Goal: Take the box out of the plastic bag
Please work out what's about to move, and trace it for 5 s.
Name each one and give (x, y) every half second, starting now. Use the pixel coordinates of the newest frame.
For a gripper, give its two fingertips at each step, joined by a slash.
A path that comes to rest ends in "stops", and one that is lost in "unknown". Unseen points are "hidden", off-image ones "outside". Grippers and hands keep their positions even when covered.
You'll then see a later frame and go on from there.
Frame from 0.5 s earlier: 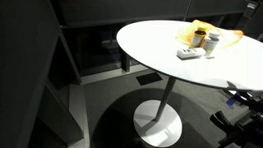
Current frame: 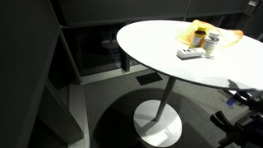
black robot gripper: (249, 15)/(247, 13) (241, 12)/(239, 10) (232, 9)/(231, 7) (226, 10)/(225, 8) (224, 10)/(223, 8) (216, 23)/(215, 20) (211, 29)/(211, 26) (210, 29)/(210, 25) (204, 31)/(204, 26) (201, 34)/(201, 28) (201, 35)/(201, 30)

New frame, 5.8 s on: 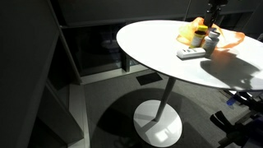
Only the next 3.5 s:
blue and white box: (207, 33) (215, 35) (224, 35) (235, 38) (241, 46) (239, 53) (238, 56) (239, 56)
orange plastic bag: (210, 35) (213, 36) (215, 36) (217, 37) stops
black robot gripper: (206, 32)/(207, 29) (214, 33)/(215, 30) (222, 35)/(223, 31) (234, 40)/(234, 36) (241, 48)/(241, 44) (239, 54)/(239, 49) (239, 52)/(239, 46) outside

